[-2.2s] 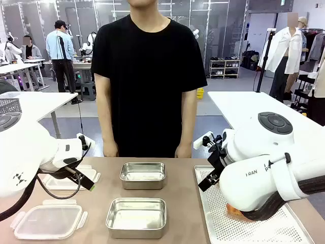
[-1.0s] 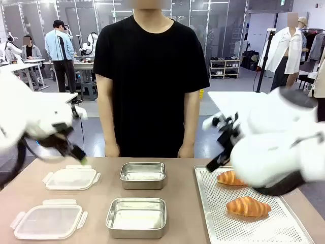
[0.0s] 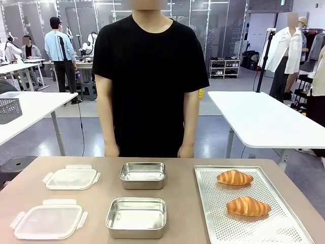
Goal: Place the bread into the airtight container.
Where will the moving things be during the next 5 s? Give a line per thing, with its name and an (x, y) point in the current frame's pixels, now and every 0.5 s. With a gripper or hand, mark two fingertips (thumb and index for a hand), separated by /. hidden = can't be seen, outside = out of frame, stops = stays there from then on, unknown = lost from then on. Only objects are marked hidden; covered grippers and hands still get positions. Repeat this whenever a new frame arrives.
robot's right gripper: outside outside outside outside outside (283, 118)/(291, 139) (256, 146)/(264, 166) (247, 172)/(253, 192) (249, 179)/(254, 199) (245, 180)/(251, 200) (247, 183)/(253, 202)

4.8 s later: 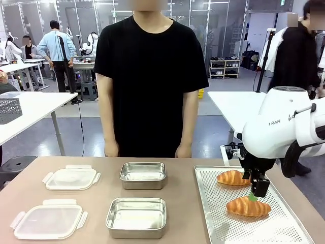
large croissant: (249, 207) (249, 207) (249, 207) (249, 207) (249, 205) (248, 202) (241, 194) (200, 189) (166, 196) (142, 206) (135, 212)
robot's right gripper: (246, 180)/(252, 200) (248, 188)/(253, 207) (246, 193)/(251, 212) (245, 200)/(249, 217) (245, 205)/(247, 213) (245, 202)/(247, 210) (240, 192)/(243, 200) (201, 186)/(202, 195) (163, 191)/(162, 200) (142, 205)/(140, 214) (136, 211)/(133, 222)

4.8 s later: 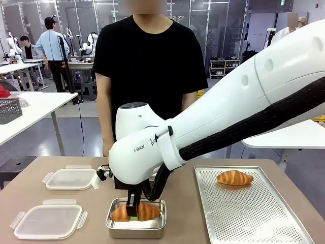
large croissant: (136, 212) (134, 211) (135, 219) (136, 222) stops
large clear plastic lid: (49, 221) (49, 221) (49, 221) (49, 221) (49, 221) (49, 221) (49, 221) (49, 221) (53, 216) (74, 192) (94, 169)
hand on the left: (117, 156)/(113, 162) (119, 156)/(115, 163) (122, 156)/(118, 162) (126, 155)/(122, 161) (131, 155)/(126, 161) (134, 155)/(130, 161) (132, 154)/(128, 160) (114, 150)/(111, 156) (100, 146)/(98, 152) (97, 145)/(96, 155) (95, 144)/(95, 157)
hand on the right: (176, 158)/(180, 164) (178, 158)/(182, 164) (182, 158)/(186, 164) (186, 158)/(190, 164) (191, 158)/(195, 164) (194, 157)/(198, 164) (195, 157)/(199, 163) (193, 157)/(197, 164) (187, 156)/(191, 164) (164, 147)/(170, 159) (141, 138)/(149, 155)
robot's right gripper: (136, 210)/(134, 219) (135, 206)/(131, 221) (137, 197)/(132, 218) (141, 195)/(136, 217) (140, 195)/(135, 216) (140, 195)/(135, 216) (140, 195)/(135, 216) (144, 155)/(136, 174) (204, 129)/(191, 140) (259, 145)/(241, 150) (263, 152)/(245, 154)

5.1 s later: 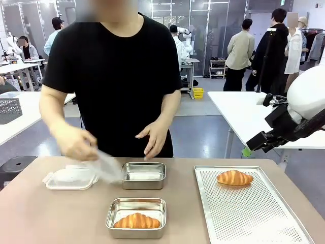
large clear plastic lid: (99, 164) (116, 186) (133, 208) (136, 213) stops
hand on the left: (95, 144)/(95, 158) (103, 174)/(98, 187) (111, 203)/(100, 217) (112, 210)/(102, 224) (116, 208)/(110, 226) (130, 198)/(138, 227) (122, 217)/(119, 237) (107, 182)/(99, 196) (120, 152)/(118, 160) (123, 149)/(122, 152) (125, 152)/(122, 155)
hand on the right: (136, 137)/(145, 154) (149, 173)/(155, 186) (161, 210)/(165, 219) (164, 218)/(167, 226) (160, 213)/(158, 227) (145, 199)/(131, 226) (147, 217)/(145, 237) (181, 168)/(193, 185) (190, 141)/(195, 150) (185, 147)/(187, 151) (184, 156)/(188, 161)
robot's right gripper: (263, 151)/(245, 154) (234, 144)/(224, 150) (265, 143)/(256, 145) outside outside outside outside outside outside outside (323, 132)/(315, 146)

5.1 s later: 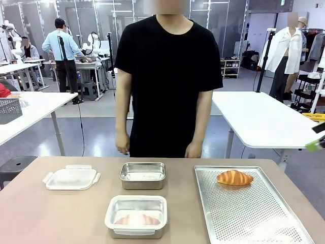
hand on the left: (128, 151)/(126, 155) (130, 153)/(128, 156) (119, 153)/(116, 156) (112, 154)/(109, 158) (116, 155)/(113, 159) (120, 155)/(117, 159) stops
hand on the right: (185, 157)/(189, 162) (191, 156)/(195, 160) (174, 156)/(178, 161) (167, 156)/(170, 160) (171, 156)/(174, 160) (175, 156)/(178, 161) stops
robot's right gripper: (311, 132)/(305, 148) (266, 146)/(267, 164) (251, 162)/(255, 179) (240, 164)/(244, 180) (231, 166)/(235, 180) (231, 166)/(235, 180) (231, 166)/(235, 180) (235, 164)/(238, 178) (232, 171)/(236, 183) (232, 176)/(235, 186) (233, 177)/(235, 184)

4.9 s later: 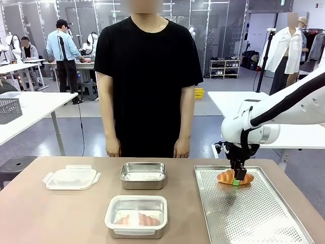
small croissant: (236, 177) (236, 166) (224, 157) (197, 153) (170, 154) (146, 163) (145, 167) (144, 171) (143, 174) (144, 177) (144, 177)
robot's right gripper: (233, 178)/(235, 185) (236, 167)/(238, 174) (222, 158)/(224, 165) (194, 154)/(194, 161) (169, 155)/(169, 162) (147, 164)/(146, 171) (146, 166)/(145, 173) (146, 166)/(144, 176) stops

